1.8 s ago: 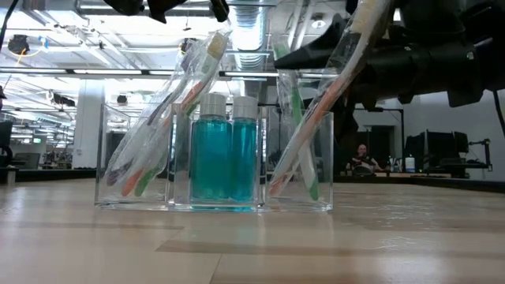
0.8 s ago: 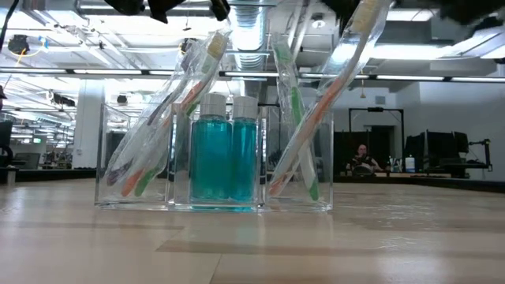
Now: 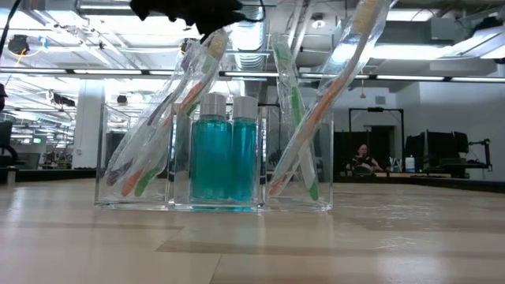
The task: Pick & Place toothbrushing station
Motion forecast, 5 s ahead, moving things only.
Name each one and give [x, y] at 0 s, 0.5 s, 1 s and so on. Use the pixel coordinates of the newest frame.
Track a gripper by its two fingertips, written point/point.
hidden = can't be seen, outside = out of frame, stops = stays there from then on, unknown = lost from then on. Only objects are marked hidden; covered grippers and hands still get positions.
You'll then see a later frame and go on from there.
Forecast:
clear acrylic organizer: [214, 158] [214, 158] [214, 158] [214, 158] [214, 158] [214, 158] [214, 158] [214, 158] [217, 158] [221, 158] [224, 159]
robot's left gripper: [244, 18]/[242, 9] [180, 13]/[181, 9] [47, 34]/[45, 26] outside outside outside outside outside outside outside outside

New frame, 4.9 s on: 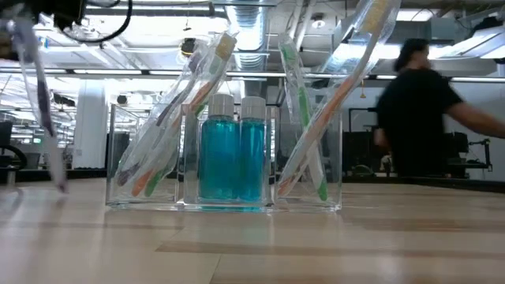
wrapped purple toothbrush: [42, 103] [89, 77] [136, 53] [183, 32] [229, 11] [251, 11] [275, 10] [305, 8] [322, 9] [321, 17] [322, 33]
robot's left gripper: [6, 2]/[6, 2] outside outside outside outside outside outside outside outside outside outside

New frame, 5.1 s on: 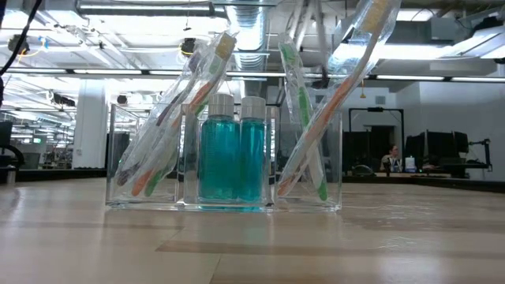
wrapped purple toothbrush: [321, 36] [317, 49] [293, 49] [285, 70] [280, 84] [277, 89] [275, 94] stops

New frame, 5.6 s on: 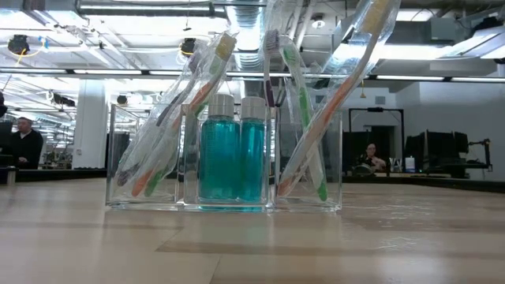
robot's left gripper: outside outside outside outside outside [126, 15]/[126, 15] [142, 68]/[142, 68] [143, 72]/[143, 72] [142, 68]/[142, 68] [119, 21]/[119, 21] [114, 15]/[114, 15]
robot's right gripper: outside outside outside outside [425, 13]/[423, 19] [406, 27]/[404, 33] [396, 75]/[395, 80] [395, 81]/[394, 86] [397, 100]/[395, 105] [401, 112]/[399, 117] [405, 112]/[403, 118]

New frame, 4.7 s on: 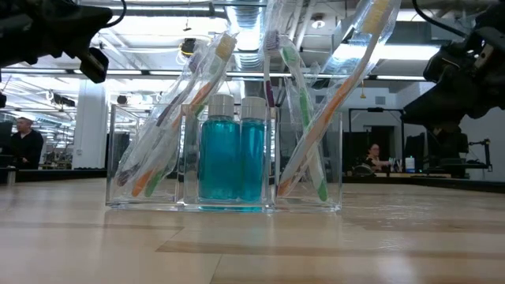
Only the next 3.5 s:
robot's left gripper: [114, 15]/[113, 15] [114, 15]/[114, 15] [113, 13]/[113, 13] [106, 8]/[106, 8] [111, 20]/[111, 20] [115, 34]/[115, 34] [116, 40]/[116, 40] [116, 39]/[116, 39]
robot's right gripper: [405, 115]/[403, 122] [411, 67]/[407, 75] [411, 40]/[406, 49] [408, 67]/[405, 75] stops

